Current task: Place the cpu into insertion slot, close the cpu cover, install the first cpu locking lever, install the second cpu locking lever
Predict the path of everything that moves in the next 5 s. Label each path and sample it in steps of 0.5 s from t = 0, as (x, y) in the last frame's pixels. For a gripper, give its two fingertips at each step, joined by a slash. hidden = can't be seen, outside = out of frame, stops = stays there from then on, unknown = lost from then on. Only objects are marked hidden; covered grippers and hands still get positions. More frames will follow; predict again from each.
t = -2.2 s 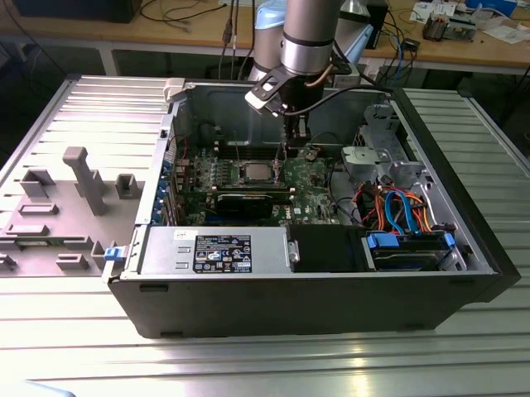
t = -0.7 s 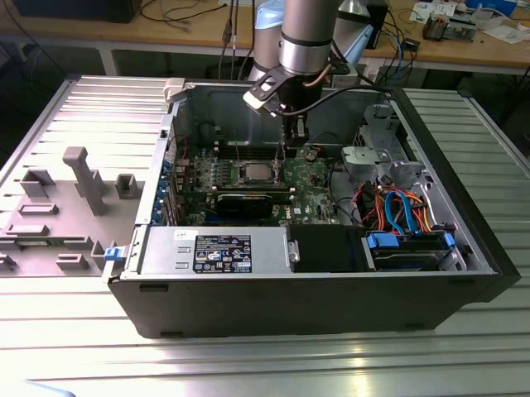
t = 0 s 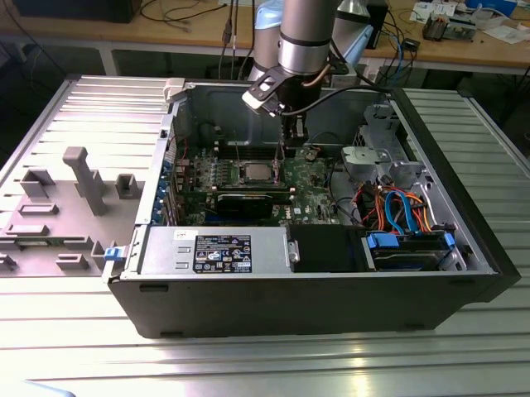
metal CPU socket cover: (278, 162) (278, 162) (278, 162) (277, 162) (277, 162) (277, 162) (273, 164) (268, 166) (263, 168) (258, 170) (258, 170)
gripper: (288, 156)/(288, 155) (287, 156)/(287, 155) (287, 156)/(287, 155) (286, 156)/(286, 156) (286, 156)/(286, 156) (286, 156)/(285, 156) (285, 156)/(285, 156) (284, 156)/(284, 156) (270, 156)/(270, 156) stops

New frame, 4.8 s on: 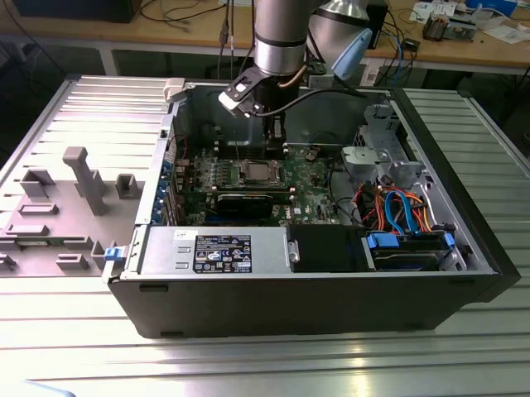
gripper: (269, 156)/(269, 156) (265, 158)/(265, 158) (258, 160)/(258, 160) (252, 162)/(252, 162) (248, 165)/(248, 165) (248, 168)/(248, 168) (247, 170)/(247, 170) (248, 168)/(248, 167) (256, 168)/(256, 168) stops

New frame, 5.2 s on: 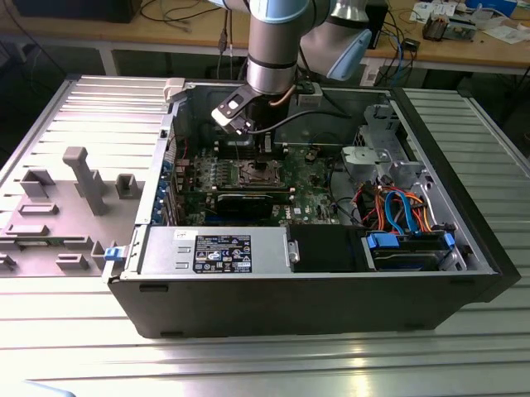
gripper: (260, 168)/(260, 168) (260, 168)/(260, 168) (260, 166)/(260, 166) (260, 165)/(260, 164) (260, 162)/(260, 162) (261, 159)/(261, 159) stops

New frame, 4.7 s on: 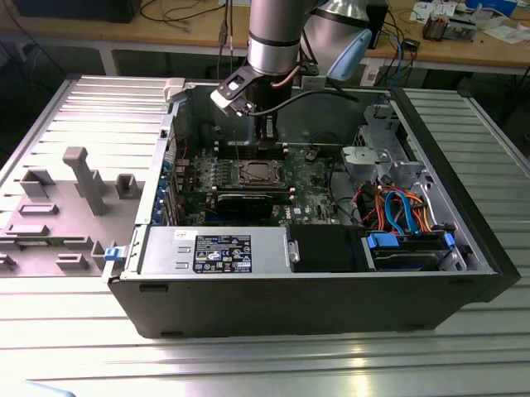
gripper: (261, 156)/(261, 156) (261, 156)/(261, 156) (261, 154)/(261, 154) (262, 152)/(261, 152) (262, 152)/(262, 152) (262, 152)/(262, 152) (262, 151)/(262, 151) (262, 147)/(261, 147) stops

